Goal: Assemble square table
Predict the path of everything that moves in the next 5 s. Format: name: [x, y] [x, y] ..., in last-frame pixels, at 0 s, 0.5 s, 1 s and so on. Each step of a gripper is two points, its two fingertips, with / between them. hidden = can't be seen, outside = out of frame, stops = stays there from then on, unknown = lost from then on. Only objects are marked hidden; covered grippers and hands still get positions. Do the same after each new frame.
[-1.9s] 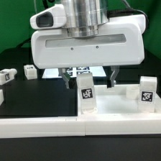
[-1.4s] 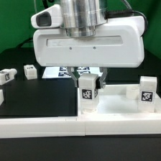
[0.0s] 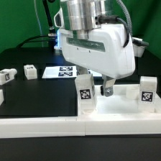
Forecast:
white table leg: [86, 93] [86, 93] [90, 94] [89, 93] [92, 94] [89, 94] stops
gripper: [88, 86]/[105, 93] [82, 87]/[108, 92] [82, 88]/[101, 89] [86, 88]/[97, 91] [98, 88]/[98, 93] [92, 86]/[101, 95] [84, 88]/[107, 94] [78, 86]/[110, 88] [85, 87]/[99, 88] [91, 86]/[96, 91] [95, 86]/[96, 91]

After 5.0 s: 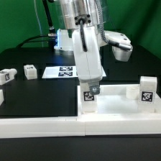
gripper: [95, 86]/[96, 91] [88, 85]/[108, 93] [78, 87]/[108, 90] [77, 88]/[108, 89] [85, 88]/[97, 90] [91, 87]/[94, 92] [91, 85]/[96, 94] [84, 86]/[106, 93] [79, 89]/[111, 91] [82, 89]/[106, 90] [86, 88]/[98, 91]

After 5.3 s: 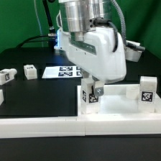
white table leg: [91, 96] [90, 96] [90, 96] [90, 96] [89, 96] [87, 95] [88, 96] [91, 95] [90, 96] [89, 96] [89, 96]
gripper: [90, 89]/[97, 94] [95, 89]/[95, 94] [86, 88]/[102, 97] [79, 90]/[107, 94] [70, 94]/[103, 92] [79, 93]/[94, 93] [83, 92]/[94, 95] [92, 91]/[94, 96] [93, 91]/[90, 97] [93, 91]/[88, 96] [101, 76]/[95, 85]

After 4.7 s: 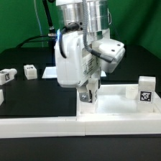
gripper: [95, 89]/[88, 98] [105, 67]/[99, 76] [105, 68]/[99, 77] [114, 67]/[116, 76] [112, 70]/[114, 79] [105, 69]/[110, 79] [109, 83]/[114, 96] [113, 86]/[119, 95] [108, 86]/[114, 95] [111, 90]/[112, 91] [111, 90]/[111, 91]

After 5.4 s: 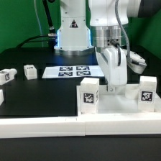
white table leg: [90, 96] [79, 95] [95, 94] [106, 88] [114, 82] [111, 76] [105, 70] [104, 68] [104, 67] [117, 70] [130, 72]
white table leg: [147, 94] [129, 87] [135, 83] [122, 75] [109, 68] [90, 65] [73, 62] hidden [63, 68] [74, 71] [85, 74]
white square tabletop: [116, 104] [97, 101] [100, 99] [94, 96] [87, 92] [81, 88] [74, 86] [78, 87] [85, 88] [99, 93] [114, 98]
gripper: [111, 90]/[111, 91] [87, 88]/[88, 89] [82, 88]/[84, 89] [63, 88]/[65, 88] [52, 88]/[54, 88] [50, 89]/[52, 89] [48, 89]/[50, 88] [69, 91]/[70, 91] [84, 94]/[84, 93] [99, 101]/[99, 101] [107, 103]/[107, 102]

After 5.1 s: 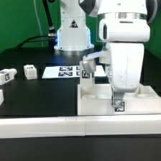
white square tabletop: [117, 99] [117, 100] [116, 102] stops
gripper: [115, 105]/[114, 104] [117, 106]/[116, 105] [118, 110]/[114, 102] [117, 111]/[113, 102] [107, 99]/[104, 91] [77, 73]/[85, 69] [58, 71]/[77, 67] [25, 66]/[49, 62] [24, 66]/[50, 62] [26, 68]/[49, 63] [29, 72]/[51, 66]

